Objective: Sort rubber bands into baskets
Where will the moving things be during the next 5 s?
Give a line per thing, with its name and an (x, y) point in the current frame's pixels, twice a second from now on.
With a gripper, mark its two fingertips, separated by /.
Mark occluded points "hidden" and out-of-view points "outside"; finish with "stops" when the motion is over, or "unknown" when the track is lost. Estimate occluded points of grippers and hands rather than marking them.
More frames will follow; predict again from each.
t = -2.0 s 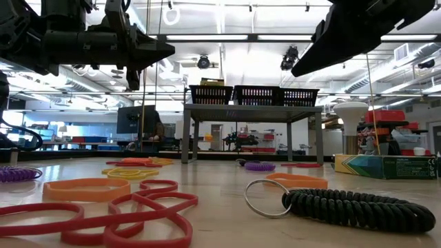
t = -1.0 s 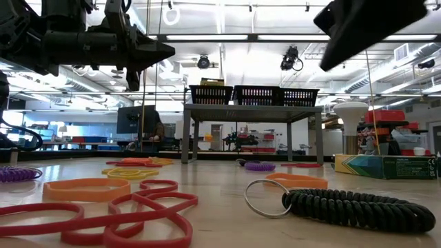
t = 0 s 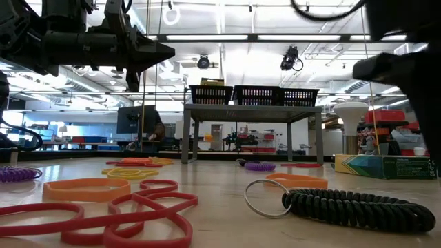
red rubber band: hidden hidden (432, 180) (410, 145) (368, 94) (308, 54) (285, 54) (270, 65) (259, 72) (253, 76) (256, 81)
robot's right gripper: outside/(438, 160) outside/(433, 187) outside (378, 110)/(378, 110) (318, 38)/(318, 38) (295, 30)/(295, 30) (272, 35)/(272, 35) (264, 43)/(264, 43) (256, 52)/(256, 52) (255, 60)/(255, 60) (256, 64)/(256, 64)

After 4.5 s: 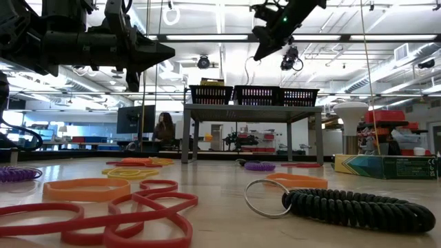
red rubber band: (253, 76) (256, 81) (254, 92) (252, 88) hidden hidden hidden hidden hidden hidden hidden
robot's left gripper: (175, 52)/(174, 51) (175, 52)/(174, 51) (175, 52)/(174, 51) (175, 52)/(174, 51) (175, 52)/(174, 51) (174, 51)/(174, 50) (174, 48)/(174, 47) (192, 47)/(192, 46) (168, 60)/(168, 59) (104, 65)/(103, 62) outside
robot's right gripper: (255, 60)/(255, 60) (256, 64)/(256, 64) (252, 81)/(254, 81) (243, 72)/(251, 72) (246, 61)/(252, 65) (259, 58)/(259, 58) (278, 57)/(278, 58) (286, 56)/(286, 56) stops

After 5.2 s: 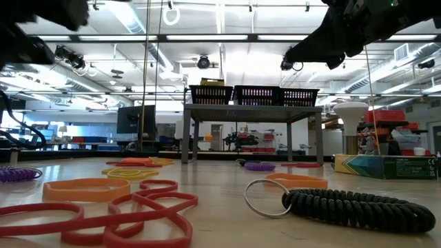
purple coil keychain: (19, 174) (19, 174) (19, 174) (60, 154) (128, 120) (196, 87) (217, 96) (234, 101) (258, 70) (281, 55) (285, 58)
robot's left gripper: outside (34, 130)/(3, 124) (59, 152)/(21, 155) (28, 178)/outside (70, 128)/(69, 128) (190, 91)/(191, 90) (218, 117)/(218, 117) (223, 105)/(224, 104) (220, 73)/(220, 64) (214, 51)/(214, 43) (201, 43)/(202, 37)
robot's right gripper: (286, 56)/(286, 58) (286, 57)/(286, 59) (285, 74)/(285, 75) (287, 76)/(287, 77) (287, 75)/(287, 76) (282, 87)/(282, 89) (237, 82)/(247, 95) (229, 93)/(234, 99) (255, 67)/(257, 69) (281, 49)/(282, 50) (284, 59)/(285, 59)

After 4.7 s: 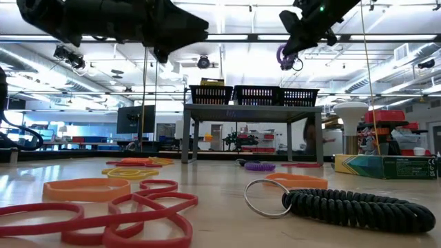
purple coil keychain: (285, 56) (286, 59) (283, 61) (286, 65) (294, 70) (302, 75) (300, 87) hidden hidden hidden hidden
robot's left gripper: (207, 35)/(208, 27) (193, 46)/(193, 43) (178, 61)/(178, 60) stops
robot's right gripper: (283, 53)/(284, 53) (283, 60)/(284, 60) (281, 59)/(283, 59) (275, 63)/(276, 63) (290, 65)/(291, 65) (300, 76)/(301, 76) (301, 80)/(302, 80) (286, 85)/(290, 86) (289, 54)/(294, 57) (291, 54)/(291, 54) (291, 41)/(291, 42)

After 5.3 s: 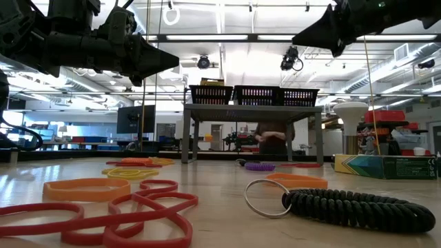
green coil keychain: hidden hidden hidden hidden hidden hidden hidden hidden hidden (426, 169) (403, 182)
robot's right gripper: (292, 40)/(292, 41) (278, 44)/(278, 44) (279, 43)/(279, 43) (279, 44)/(278, 44) (303, 87)/(302, 87) (328, 91)/(325, 92) outside outside outside (426, 77)/(425, 77) (291, 39)/(291, 39)

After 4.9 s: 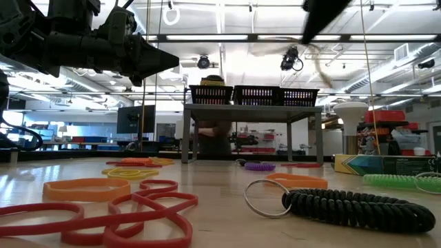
tan rubber band: (296, 58) (277, 59) (257, 60) (248, 74) (247, 88) hidden hidden hidden hidden hidden hidden
robot's left gripper: (178, 61)/(178, 59) (178, 61)/(178, 59) (178, 61)/(178, 59) (178, 61)/(178, 59) (178, 61)/(178, 59) (178, 61)/(178, 59) (178, 61)/(178, 59) (178, 64)/(179, 62) (182, 61)/(181, 58) (179, 86)/(179, 85) (180, 91)/(179, 90)
robot's right gripper: (305, 43)/(305, 43) (267, 26)/(267, 26) (250, 40)/(250, 40) (258, 72)/(258, 72) (252, 79)/(256, 80) (257, 58)/(260, 61) (261, 58)/(261, 59) (272, 42)/(271, 43) (271, 34)/(270, 34) (261, 40)/(261, 41) (258, 45)/(257, 46)

